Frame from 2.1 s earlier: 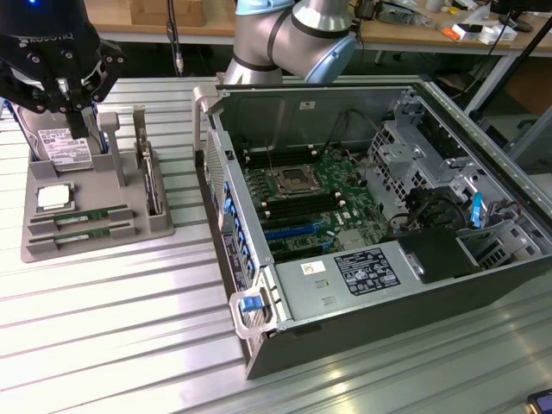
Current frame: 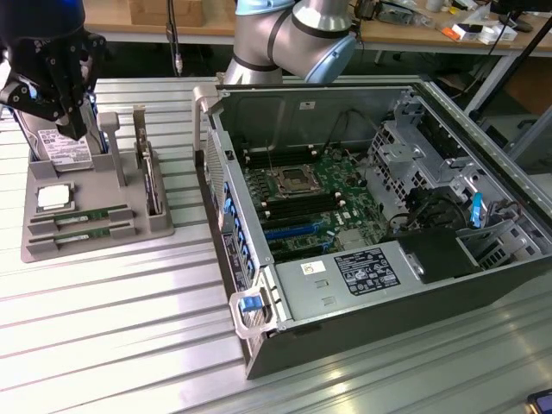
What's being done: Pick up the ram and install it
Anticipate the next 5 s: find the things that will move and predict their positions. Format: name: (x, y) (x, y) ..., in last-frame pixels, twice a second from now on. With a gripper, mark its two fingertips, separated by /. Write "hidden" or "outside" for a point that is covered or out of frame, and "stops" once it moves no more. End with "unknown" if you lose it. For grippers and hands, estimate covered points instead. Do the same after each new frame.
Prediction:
gripper: (75, 135)/(75, 135) (74, 136)/(73, 136) (72, 137)/(72, 138) (72, 139)/(72, 139) (71, 136)/(71, 143) (71, 131)/(71, 147) (75, 142)/(75, 158) (78, 151)/(78, 168) (79, 162)/(79, 178) (79, 175)/(80, 191) (86, 186)/(87, 202)

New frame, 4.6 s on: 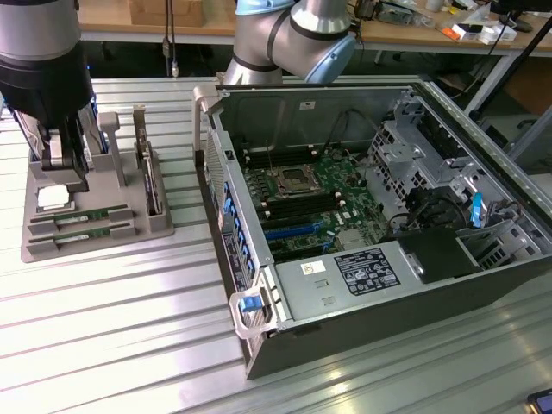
gripper: (80, 177)/(80, 193) (88, 188)/(88, 204) (90, 194)/(91, 210) (87, 204)/(88, 220) (87, 211)/(88, 226) (87, 216)/(88, 232) (89, 221)/(90, 236) (89, 225)/(90, 240) (88, 226)/(89, 241) (89, 232)/(89, 235) (89, 233)/(89, 234)

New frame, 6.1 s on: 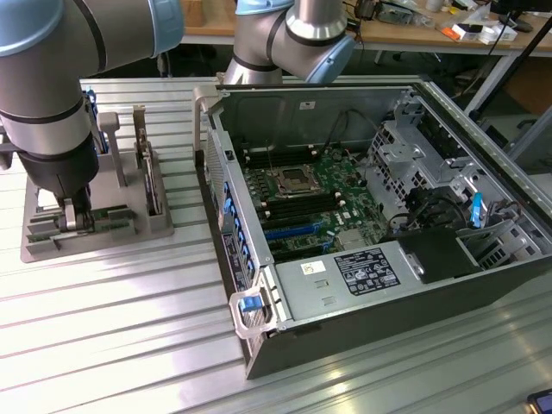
green RAM stick: (78, 231) (76, 224) (72, 216) (67, 206) (63, 199) (60, 193) (56, 185) (51, 175) (46, 162) (41, 152) (46, 148)
gripper: (86, 228)/(86, 229) (84, 222)/(84, 224) (81, 213)/(81, 215) (76, 203)/(76, 204) (73, 196)/(73, 198) (70, 189)/(70, 191) (66, 179)/(66, 181) (63, 170)/(63, 172) (57, 158)/(57, 159) (52, 146)/(52, 148) (52, 144)/(51, 146)

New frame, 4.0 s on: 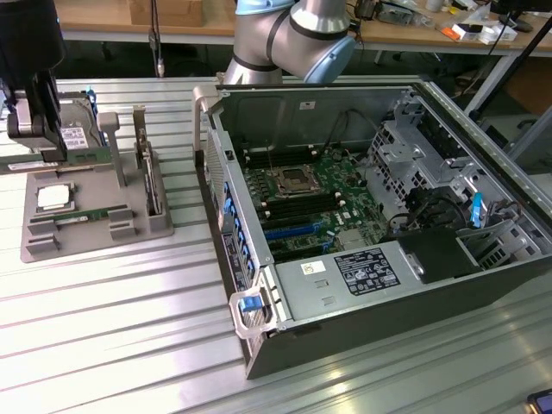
green RAM stick: (46, 162) (41, 152) (46, 148) (55, 148) (91, 145) (125, 142) (149, 141) (178, 138) (213, 136) (249, 133) (276, 132)
gripper: (57, 158)/(57, 159) (52, 146)/(52, 148) (52, 144)/(51, 146) (71, 143)/(71, 144) (101, 141)/(101, 142) (138, 138)/(138, 140) (161, 136)/(161, 138) (192, 134)/(193, 136) (220, 132)/(221, 134) (255, 130)/(255, 131) (288, 127)/(289, 129)

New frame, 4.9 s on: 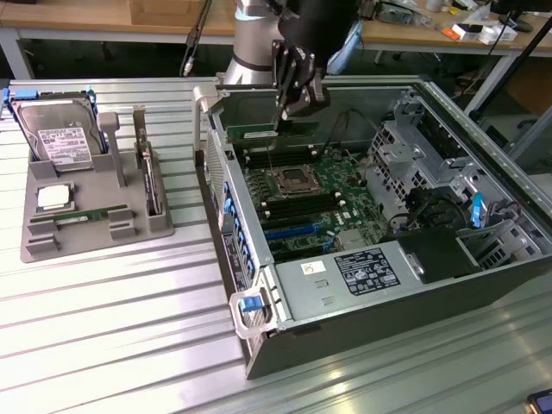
green RAM stick: (272, 132) (292, 131) (319, 129) (357, 126) (365, 125) (368, 128) (363, 135) (356, 143) (348, 153) (337, 163) (331, 172)
gripper: (280, 128)/(280, 129) (308, 126)/(309, 127) (332, 124)/(332, 126) (367, 122)/(368, 123) (379, 121)/(380, 122) (378, 122)/(378, 123) (371, 131)/(372, 132) (366, 140)/(367, 142) (350, 152)/(351, 153) (346, 160)/(346, 161) (340, 168)/(341, 170)

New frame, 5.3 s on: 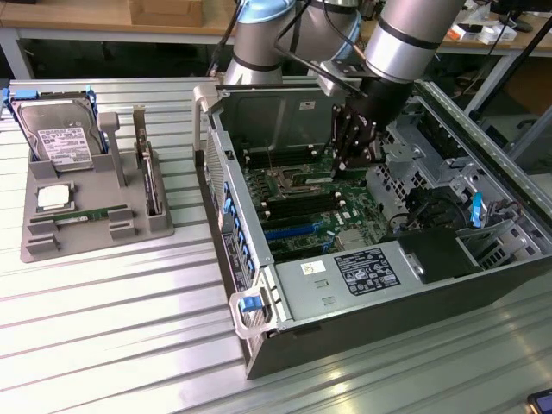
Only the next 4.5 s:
green RAM stick: (328, 178) (322, 185) (317, 191) (313, 196) (310, 199) (307, 202) stops
gripper: (335, 174)/(336, 176) (329, 182)/(330, 183) (323, 190)/(323, 191) (320, 193)/(320, 194) (317, 197)/(317, 198) (314, 198)/(314, 199) stops

